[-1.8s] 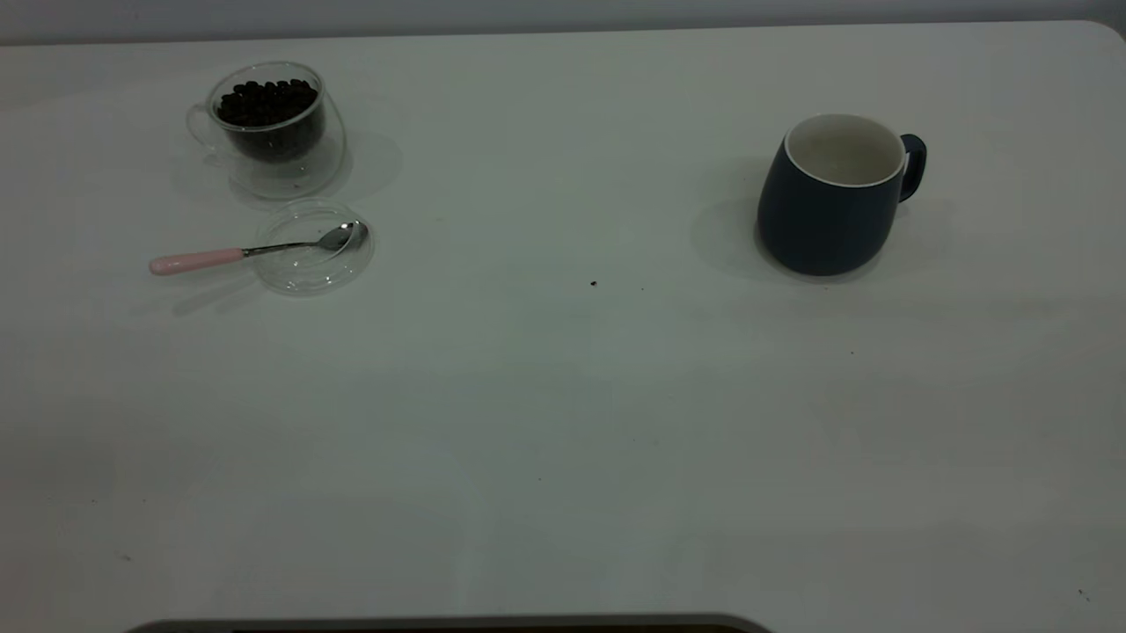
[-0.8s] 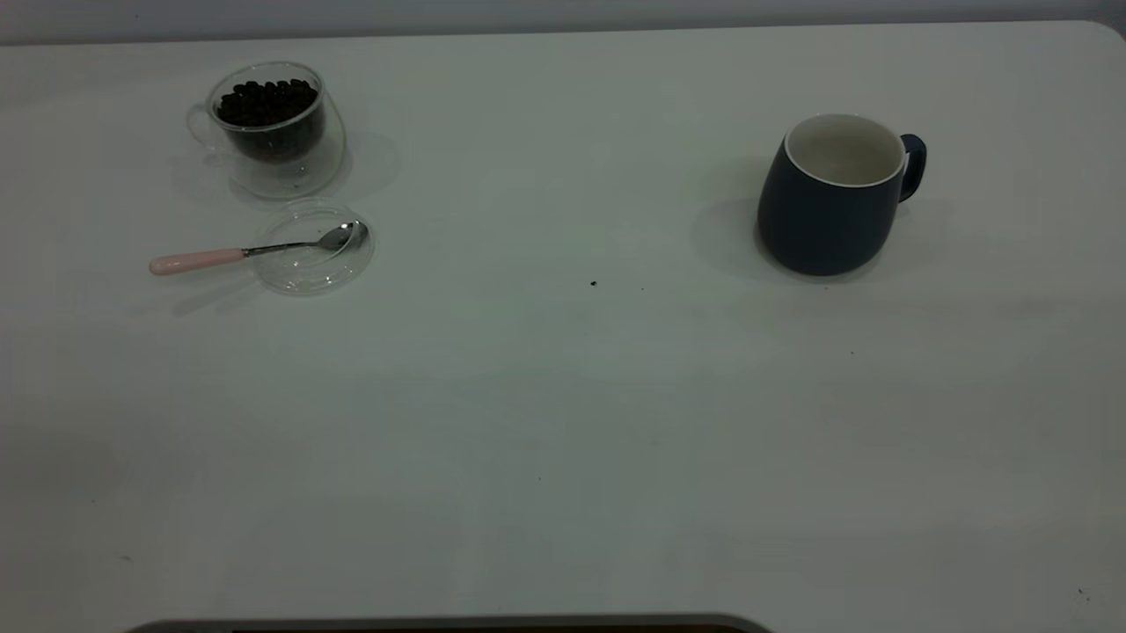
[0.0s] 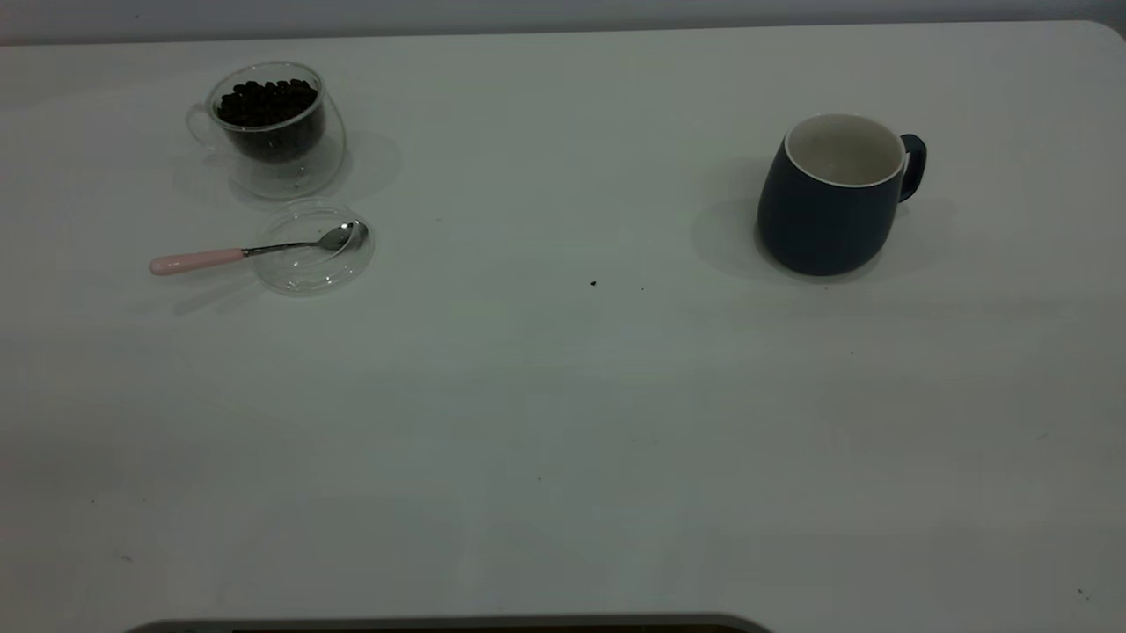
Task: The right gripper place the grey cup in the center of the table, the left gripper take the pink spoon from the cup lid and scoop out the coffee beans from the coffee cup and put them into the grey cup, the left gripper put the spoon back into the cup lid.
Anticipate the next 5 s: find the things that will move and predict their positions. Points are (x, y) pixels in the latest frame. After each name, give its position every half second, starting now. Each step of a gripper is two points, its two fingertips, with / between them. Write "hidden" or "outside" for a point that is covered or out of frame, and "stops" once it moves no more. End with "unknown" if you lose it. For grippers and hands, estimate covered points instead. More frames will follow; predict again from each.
dark grey mug: (836, 193) (836, 193) (836, 193) (836, 193) (836, 193) (836, 193) (834, 192) (721, 204) (622, 203) (579, 200) (579, 200)
robot's right gripper: outside outside outside outside (1074, 204)/(1110, 141) (984, 228)/(1006, 173) (913, 228)/(926, 171) (804, 235)/(813, 175) (641, 228)/(671, 172) (596, 90)/(642, 42) outside

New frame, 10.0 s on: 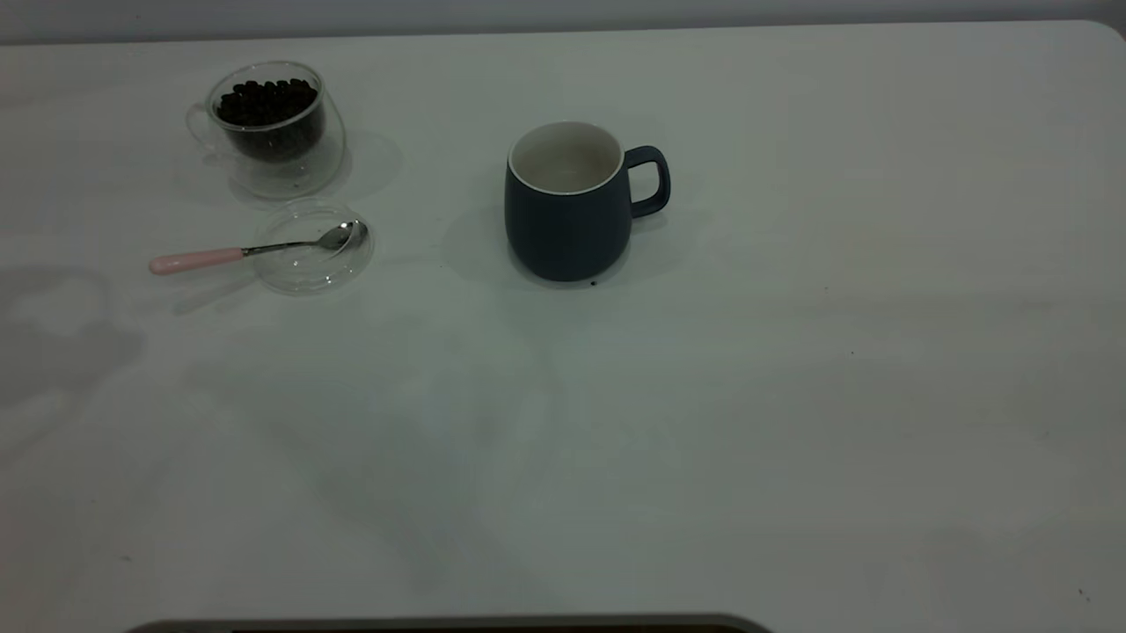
pink-handled spoon: (259, 250) (259, 250) (259, 250) (259, 250) (259, 250) (259, 250) (259, 247) (260, 242) (260, 237) (215, 195) (172, 70)
robot's left gripper: outside outside (59, 303)/(85, 240) (133, 295)/(149, 235) (179, 290)/(197, 229) (181, 297)/(197, 245) (185, 286)/(193, 259) (189, 274)/(192, 262) (184, 264)/(187, 252) (122, 217)/(128, 204) outside

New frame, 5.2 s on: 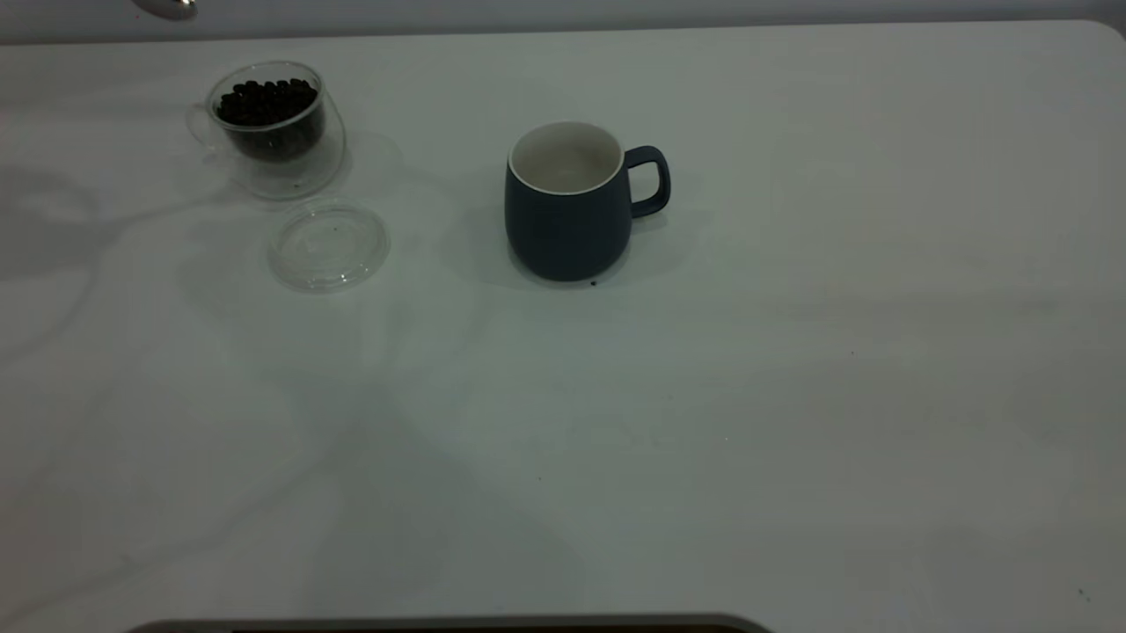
pink-handled spoon: (155, 2) (131, 60) (149, 69) (180, 83) (200, 89) (211, 102) (178, 88) (185, 91) (186, 77) (185, 90) (178, 67)
spoonful of coffee beans: (276, 102) (276, 102) (276, 102) (276, 102) (286, 105) (293, 107) (275, 98) (280, 98) (281, 84) (280, 98) (275, 78)
robot's left gripper: outside (31, 36)/(37, 27) (48, 56)/(54, 47) (100, 77)/(106, 68) (119, 83)/(124, 73) (133, 105)/(137, 95) (96, 96)/(99, 84) (101, 95)/(103, 83) (102, 83)/(104, 70) (101, 96)/(103, 84) (83, 59)/(85, 47)

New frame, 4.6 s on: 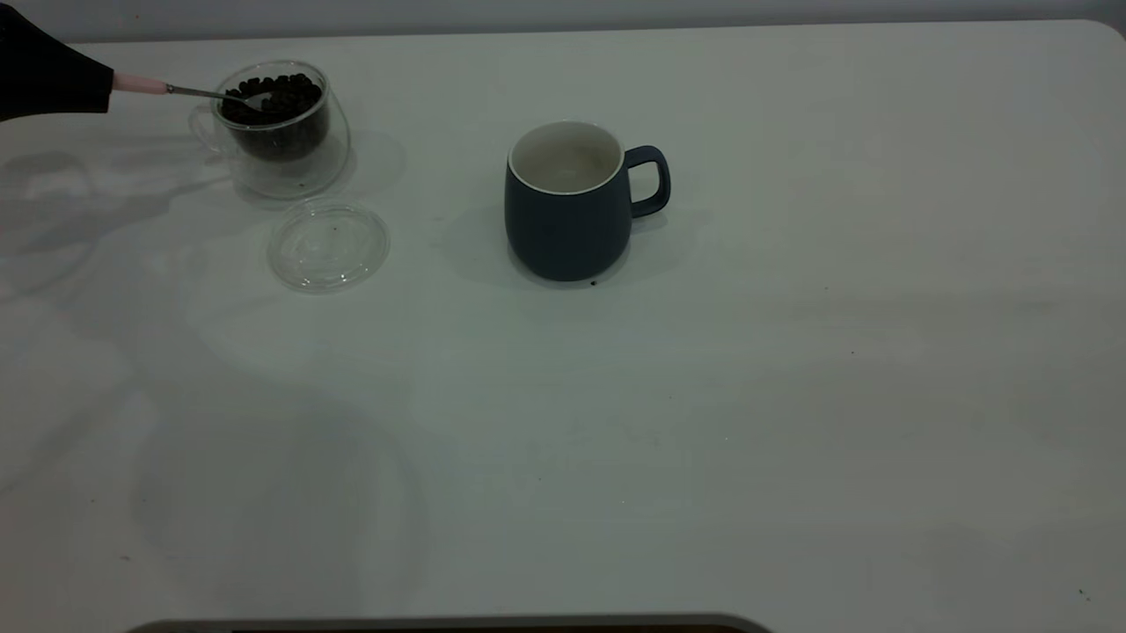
pink-handled spoon: (185, 91) (177, 63) (170, 35) (245, 8) (337, 6) (390, 10) (432, 40) (456, 86) (462, 102) (472, 103) (481, 104)
spoonful of coffee beans: (280, 100) (274, 74) (269, 49) (344, 26) (435, 26) (487, 34) (527, 67) (551, 115) (554, 132) hidden hidden
single coffee bean: (285, 100) (280, 74) (274, 49) (349, 26) (440, 26) (492, 34) (532, 67) (557, 115) (619, 192) (743, 317) (866, 442)
robot's left gripper: (101, 95)/(103, 83) (83, 59)/(85, 47) (73, 39)/(75, 26) outside outside outside (361, 10)/outside (375, 93)/(379, 81) (381, 91)/(385, 82) (401, 93)/(404, 90) (401, 87)/(403, 87)

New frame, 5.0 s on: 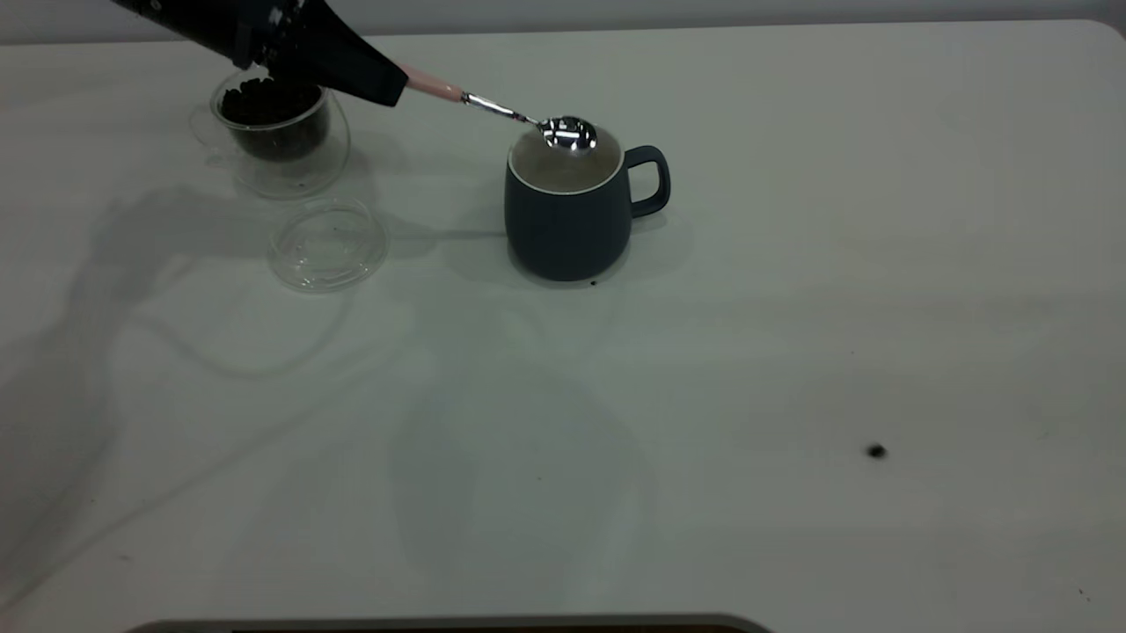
pink-handled spoon: (482, 104) (354, 129) (227, 155) (195, 198) (217, 217) (236, 220) (255, 226) (274, 231) (279, 240) stops
single coffee bean: (876, 452) (885, 459) (894, 467) stops
robot's left gripper: (400, 84)/(402, 83) outside (74, 107)/(75, 97) (102, 219)/(104, 208) (130, 223)/(133, 212) (147, 230)/(149, 219) (182, 238)/(186, 228) (195, 246)/(207, 224) (105, 199)/(135, 176) outside outside

